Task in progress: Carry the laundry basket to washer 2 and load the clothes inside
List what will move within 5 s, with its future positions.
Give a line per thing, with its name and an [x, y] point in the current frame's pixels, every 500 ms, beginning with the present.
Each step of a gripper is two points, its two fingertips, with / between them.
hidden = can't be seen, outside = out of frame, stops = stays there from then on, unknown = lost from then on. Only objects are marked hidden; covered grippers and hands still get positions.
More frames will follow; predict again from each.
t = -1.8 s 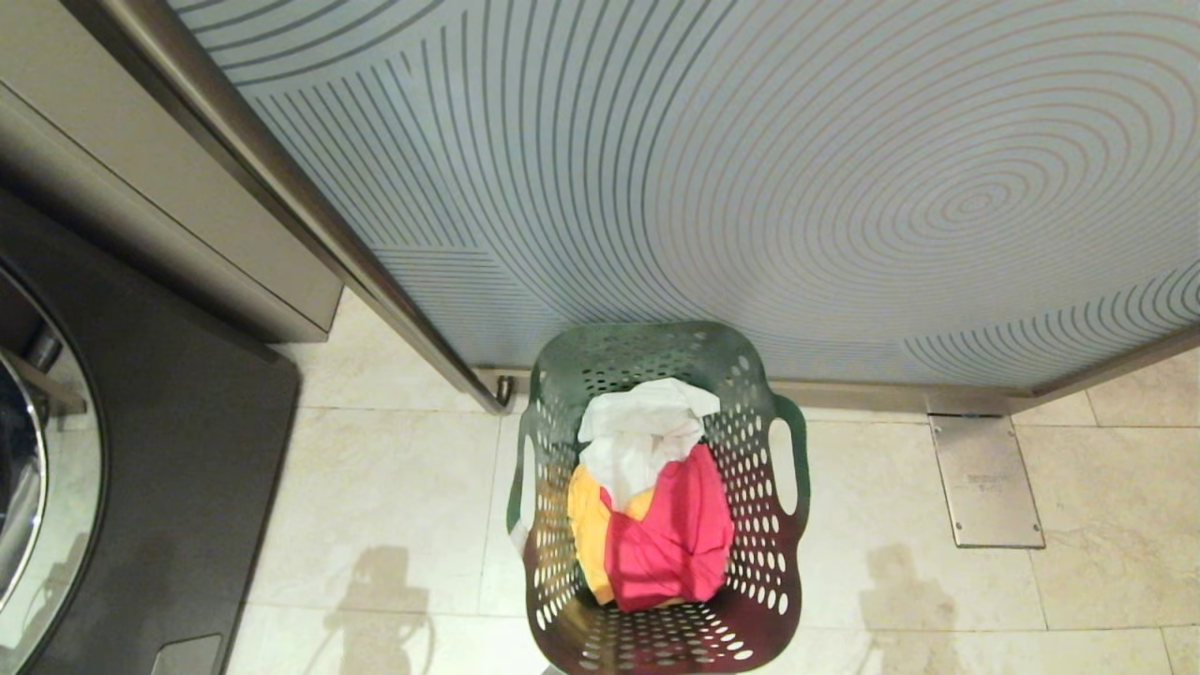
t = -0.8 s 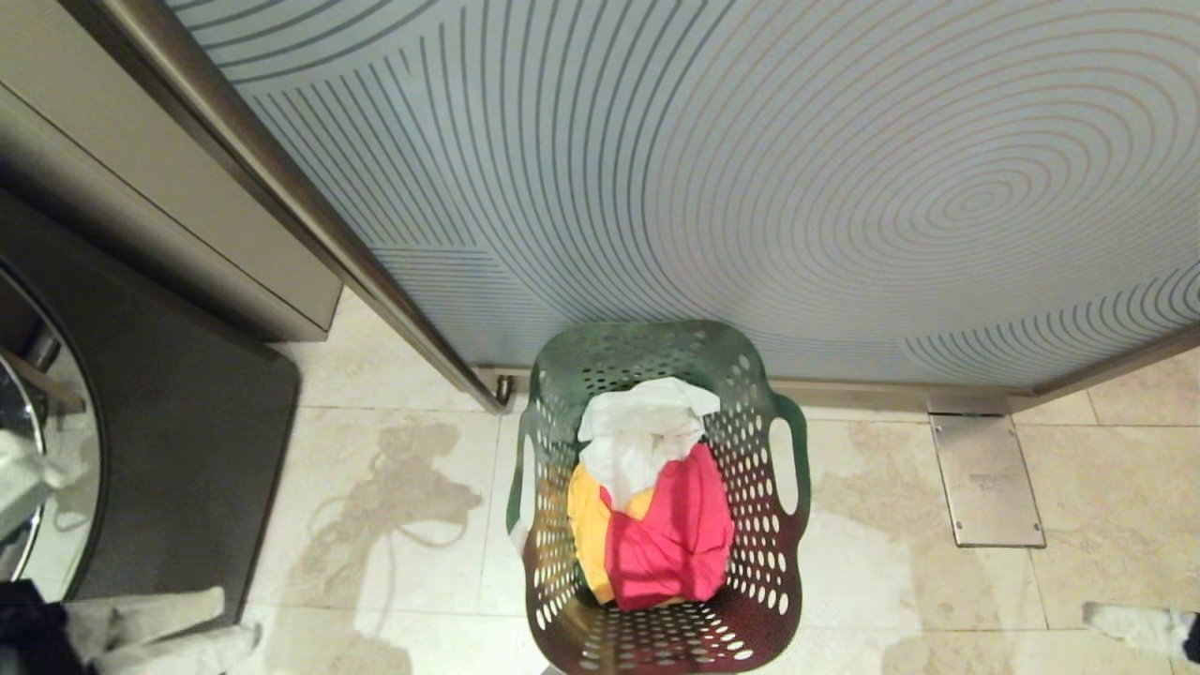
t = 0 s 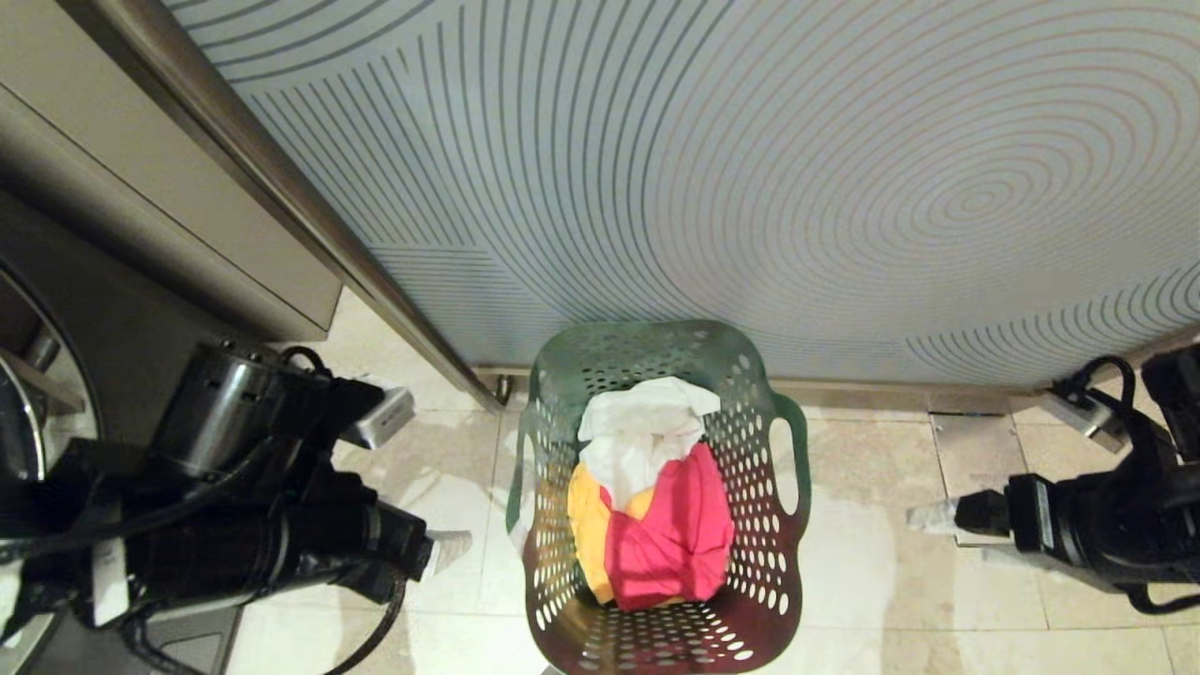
robot's left gripper: [386, 503]/[468, 542] [380, 482]/[473, 523] [405, 498]/[504, 527] [443, 510]/[540, 541] [490, 518]/[586, 549] [507, 496]/[599, 520] [519, 499]/[610, 522] [524, 497]/[615, 520] [554, 500]/[644, 516] [578, 503]/[667, 511] [594, 507]/[660, 512]
robot's right gripper: [911, 523]/[989, 556] [867, 462]/[928, 498] [830, 483]/[893, 518] [813, 475]/[876, 510] [797, 442]/[858, 477] [771, 446]/[831, 478] [744, 427]/[802, 461] [710, 392]/[760, 439] [692, 419]/[744, 458] [684, 430]/[738, 467] [687, 433]/[738, 467]

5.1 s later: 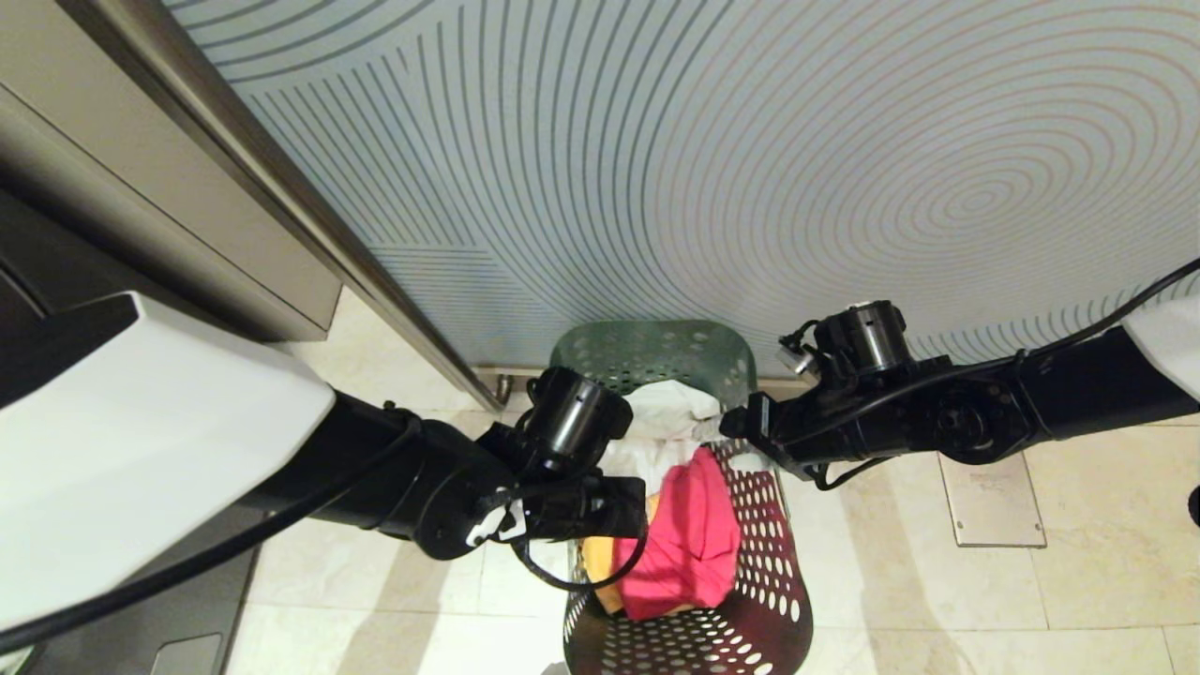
green perforated laundry basket: [675, 506] [678, 517] [686, 539] [696, 551] [704, 558] [706, 566] [711, 572] [715, 579] stops
robot's left gripper: [601, 509]/[653, 513] [614, 517]/[624, 518] [592, 540]/[604, 541] [578, 554]/[592, 556] [571, 573]/[585, 575] [570, 587]/[584, 589] [563, 603]/[577, 607] [566, 610]/[581, 613] stops
robot's right gripper: [694, 438]/[735, 465] [731, 481]/[740, 486] [765, 499]/[770, 501] [793, 531]/[799, 533] [804, 530]/[810, 532] [813, 548]/[819, 550] [823, 570]/[828, 571] [830, 589]/[835, 590] [831, 592]/[836, 592] stops

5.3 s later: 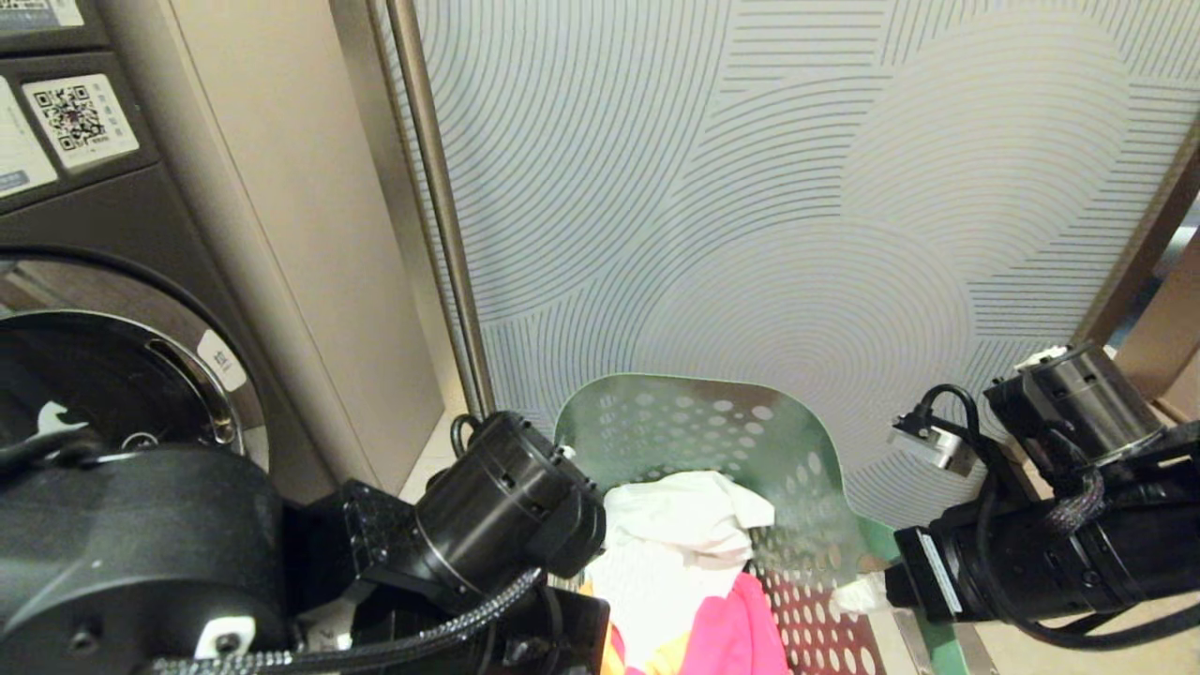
green perforated laundry basket: [722, 587] [720, 591] [718, 596] [717, 597] [716, 597] [714, 598] [714, 598] [715, 599] [717, 602] [726, 602] [765, 597]
robot's left gripper: [572, 621]/[587, 626] [564, 630]/[579, 635] [559, 638]/[574, 643] [556, 641]/[571, 646] [553, 642]/[568, 647] [548, 645]/[563, 650] [547, 644]/[562, 649] [548, 644]/[563, 649] [546, 646]/[561, 651] [546, 641]/[561, 646] [604, 605]/[619, 610]
robot's right gripper: [837, 602]/[843, 602] [841, 601]/[847, 601] [844, 609]/[849, 609] [844, 610]/[849, 610] [844, 611]/[850, 611] [845, 613]/[851, 613] [846, 614]/[852, 614] [846, 614]/[851, 614] [848, 618]/[853, 618] [857, 629]/[862, 629] [899, 591]/[905, 592]

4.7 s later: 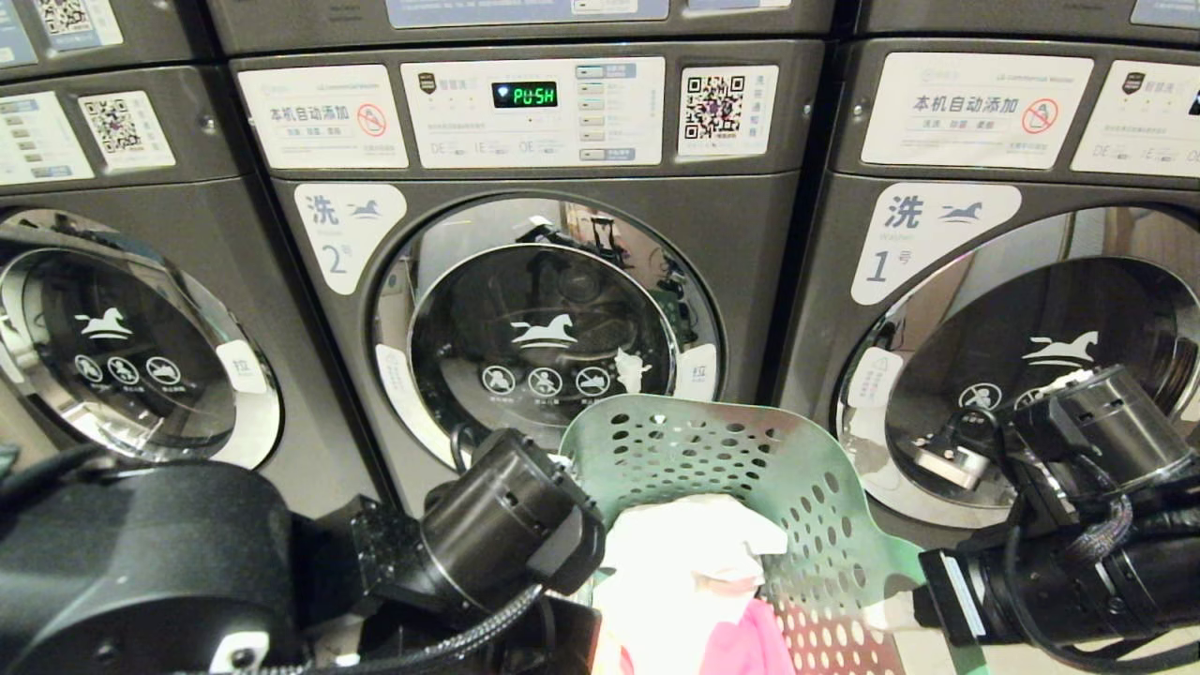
green perforated laundry basket: [731, 600] [795, 594] [858, 589] [908, 586] [917, 586] [904, 581] [892, 574] [883, 566] [877, 559] stops
robot's left gripper: [560, 624]/[575, 629] [663, 603]/[679, 609] [768, 615]/[784, 622] [813, 614]/[829, 621] [831, 628]/[847, 634] [825, 631]/[840, 637] [807, 619]/[820, 624] [803, 619]/[816, 624] [791, 599]/[804, 603] [788, 596]/[800, 601] [753, 581]/[802, 598]
robot's right gripper: [868, 617]/[874, 617] [939, 591]/[945, 593] [982, 595]/[989, 598] [1028, 579]/[1035, 583] [1031, 563]/[1038, 567] [1007, 569]/[1014, 573] [987, 562]/[993, 565] [979, 546]/[986, 549] [971, 546]/[977, 549] stops

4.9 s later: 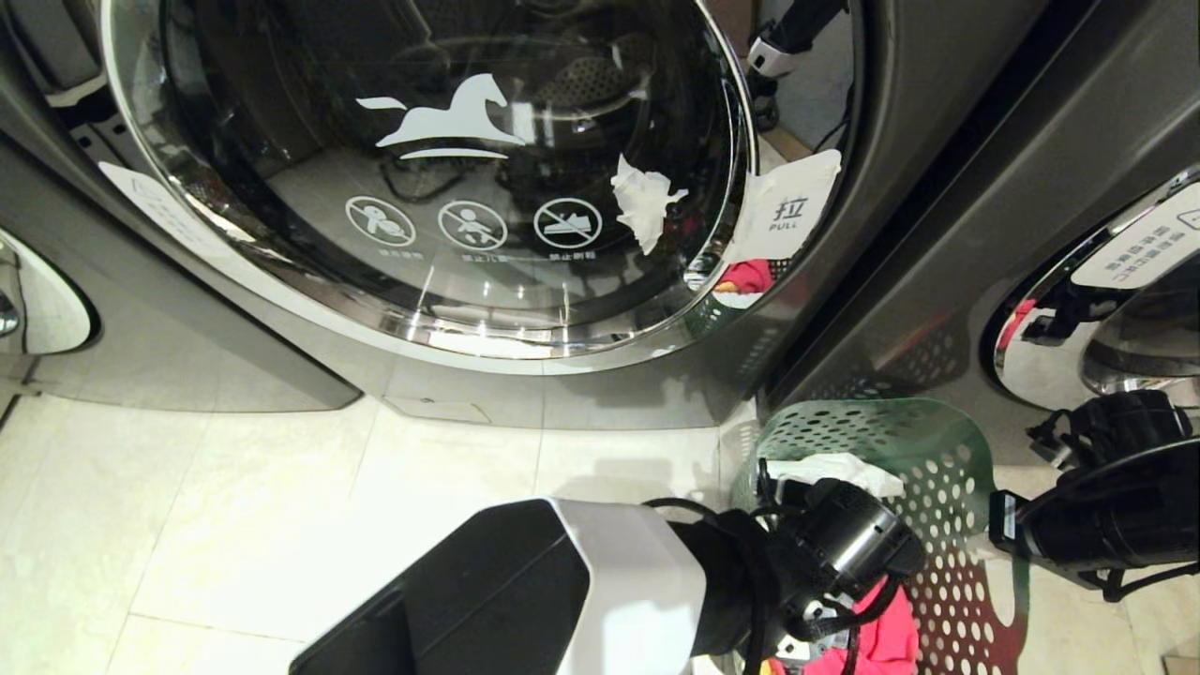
green perforated laundry basket: [874, 562] [867, 560] [874, 557] [907, 556] [941, 555] [963, 557] stops
robot's left gripper: [763, 584]/[799, 596] [736, 559]/[808, 581] [708, 533]/[795, 556] [709, 498]/[810, 515] [711, 493]/[821, 510] [720, 500]/[837, 522] [713, 493]/[833, 515] [648, 446]/[772, 455] [573, 442]/[674, 432] [458, 420]/[463, 420] [35, 543]/[41, 540]
robot's right gripper: [969, 552]/[975, 555] [972, 557]/[978, 560] [996, 563]/[1002, 566] [1032, 547]/[1039, 549] [1073, 538]/[1080, 539] [1083, 537]/[1113, 545] [1075, 544]/[1153, 562] [1125, 504]/outside [1157, 509]/outside [1171, 533]/[1175, 534] [1118, 624]/[1122, 623]

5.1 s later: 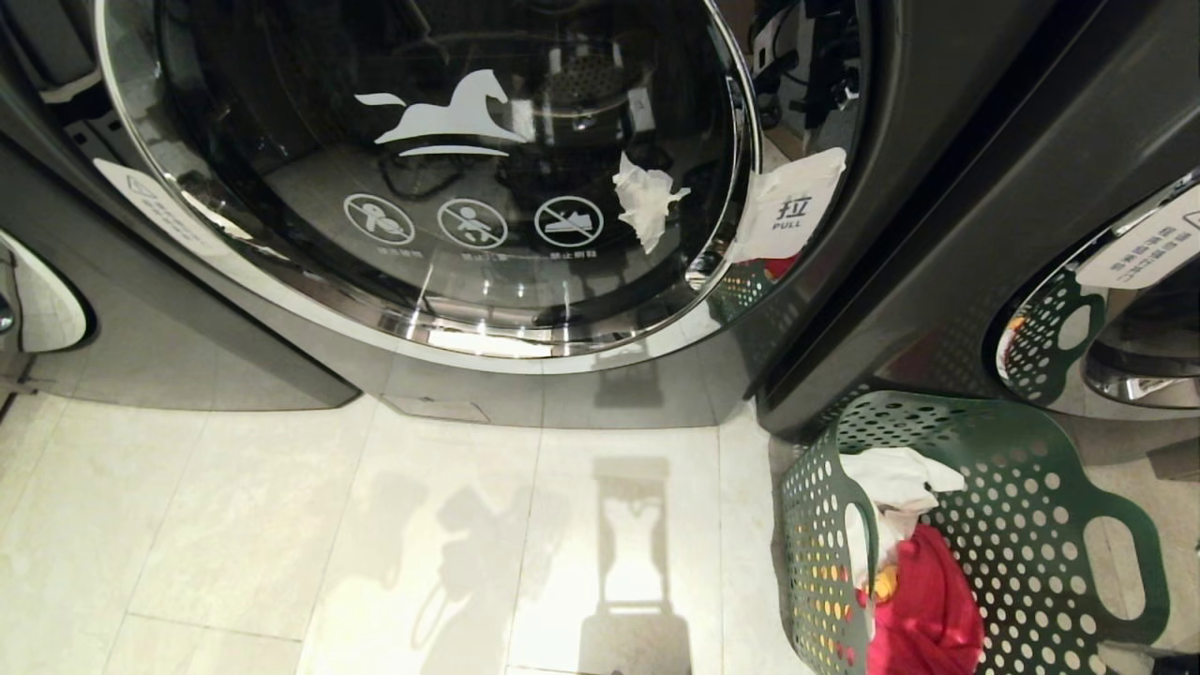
robot's right gripper: [1110, 659]/[1114, 658] outside outside outside outside outside outside outside outside stops

